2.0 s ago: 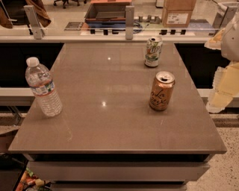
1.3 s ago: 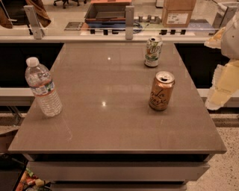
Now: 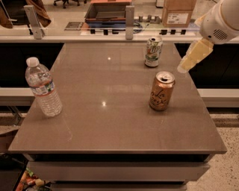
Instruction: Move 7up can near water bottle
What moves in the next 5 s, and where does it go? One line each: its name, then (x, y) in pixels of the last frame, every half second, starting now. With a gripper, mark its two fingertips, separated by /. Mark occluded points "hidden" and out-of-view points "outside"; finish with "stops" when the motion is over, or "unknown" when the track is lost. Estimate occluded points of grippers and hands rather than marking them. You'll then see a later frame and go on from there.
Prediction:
robot gripper: (181, 70)/(196, 22) (179, 67)/(197, 26) (176, 66)/(196, 32) (171, 66)/(191, 35) (169, 66)/(187, 36) (163, 65)/(183, 38) (158, 65)/(178, 41) (153, 62)/(173, 41) (150, 60)/(169, 41) (147, 58)/(165, 40) (146, 55)/(159, 42)

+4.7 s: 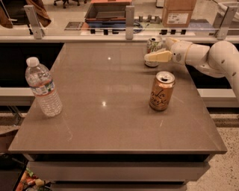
green and white 7up can: (153, 52) (153, 51) (153, 50) (152, 49) (150, 47) (150, 39) (148, 32) (141, 32) (132, 36) (117, 46) (105, 58)
robot gripper: (146, 57)/(164, 40) (146, 54)/(157, 43) (145, 52)/(155, 44) (145, 50)/(154, 43) (143, 48)/(152, 42) (142, 40)/(152, 33) (140, 34)/(149, 26) (132, 35)/(141, 25) (121, 39)/(131, 28) (106, 50)/(116, 37) (93, 62)/(104, 49)

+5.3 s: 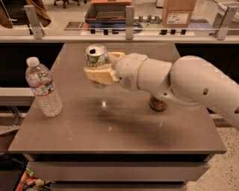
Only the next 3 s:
green and white 7up can: (98, 66) (93, 76) (91, 83) (88, 87) (86, 88) stops
robot gripper: (86, 71)/(97, 57) (81, 81)/(92, 66) (80, 88)/(91, 74) (76, 91)/(87, 77) (75, 92)/(86, 78) (74, 91)/(85, 78) (73, 91)/(84, 77)

